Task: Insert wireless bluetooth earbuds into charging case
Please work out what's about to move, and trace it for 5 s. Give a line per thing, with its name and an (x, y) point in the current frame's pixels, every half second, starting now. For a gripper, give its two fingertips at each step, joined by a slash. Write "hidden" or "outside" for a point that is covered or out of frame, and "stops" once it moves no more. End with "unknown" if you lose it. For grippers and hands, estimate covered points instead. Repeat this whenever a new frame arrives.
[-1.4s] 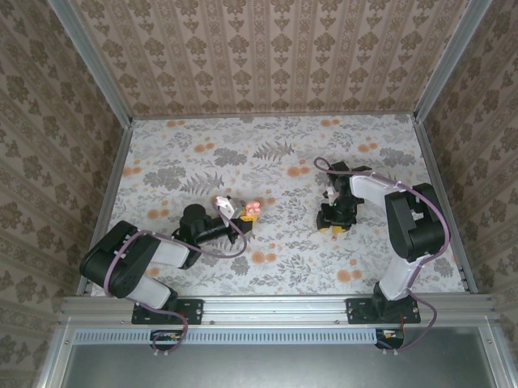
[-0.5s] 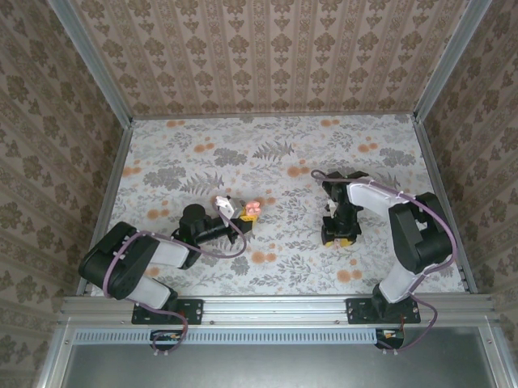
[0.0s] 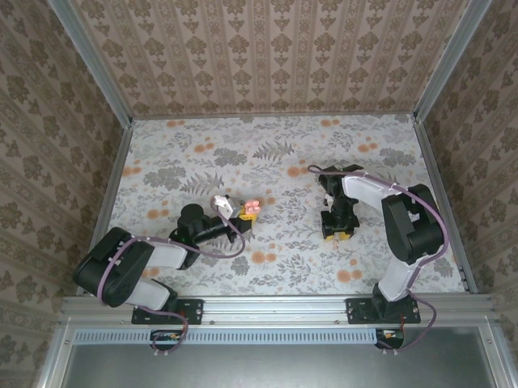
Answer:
round pink charging case: (252, 207) (253, 208) (254, 210) (255, 210) (258, 208) (261, 206) (260, 202) (259, 200) stops
small pink earbud: (336, 239) (332, 238) (328, 237) (315, 231) (289, 216) (268, 203) (266, 202) stops
robot's left gripper: (256, 210)/(258, 214) (255, 211)/(258, 215) (255, 211)/(257, 215) (262, 215)/(264, 219) (264, 213)/(266, 217) (265, 209)/(267, 213) (266, 206)/(268, 210) (266, 204)/(268, 208) stops
robot's right gripper: (330, 240)/(340, 240) (331, 244)/(338, 244) (333, 244)/(337, 243) (308, 227)/(312, 227) (282, 205)/(285, 205) (269, 198)/(272, 197) (266, 199)/(269, 198) (263, 197)/(266, 196) (264, 198)/(267, 197) (264, 201)/(268, 200) (263, 200)/(272, 196)

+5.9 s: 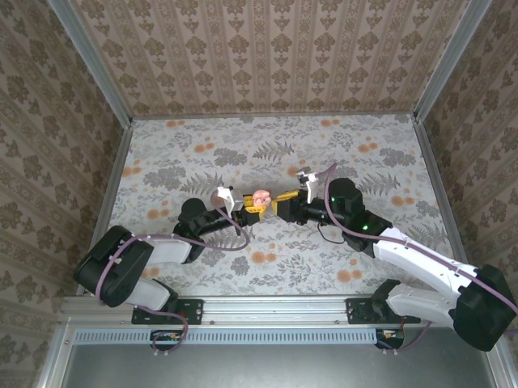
robot's right gripper: (272, 203)/(278, 199) (271, 206)/(274, 203) (270, 205)/(272, 202) (268, 204)/(271, 201) (268, 198)/(271, 196) (272, 194)/(277, 190) (273, 202)/(277, 199) (267, 205)/(270, 202) (264, 205)/(266, 204) (275, 202)/(279, 195) (276, 223)/(281, 197)

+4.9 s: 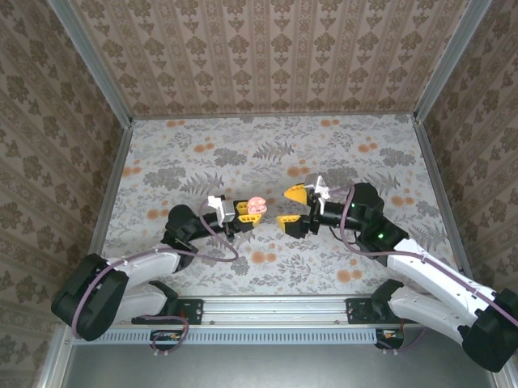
round pink charging case: (257, 205) (257, 208) (257, 211) (257, 214) (257, 218) (257, 221) (256, 221) (255, 221) (260, 214) stops
robot's left gripper: (261, 209)/(262, 214) (260, 210)/(262, 215) (261, 211)/(262, 216) (262, 210)/(263, 215) (261, 218)/(262, 224) (262, 221)/(262, 227) (261, 223)/(262, 228) (260, 222)/(261, 228) (248, 205)/(258, 227) (201, 194)/(229, 207) (174, 197)/(204, 197)
robot's right gripper: (277, 219)/(284, 195) (263, 226)/(263, 198) (262, 227)/(258, 204) (276, 229)/(277, 206) (272, 229)/(272, 209) (265, 229)/(263, 211) (258, 226)/(256, 214) (256, 225)/(255, 220) (262, 217)/(261, 212) (261, 208)/(262, 206) (258, 211)/(260, 210)

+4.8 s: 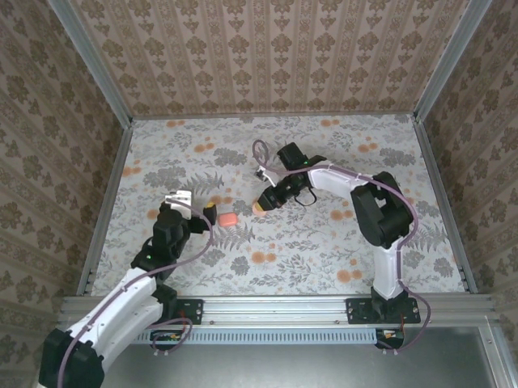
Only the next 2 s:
robot's left gripper: (180, 199)/(210, 201) (171, 194)/(200, 193) (168, 191)/(198, 189) (159, 185)/(189, 184) (157, 185)/(185, 184)
robot's right gripper: (258, 208)/(259, 206) (258, 213)/(261, 211) (260, 213)/(268, 209) (288, 192)/(309, 183) (334, 184)/(361, 178)

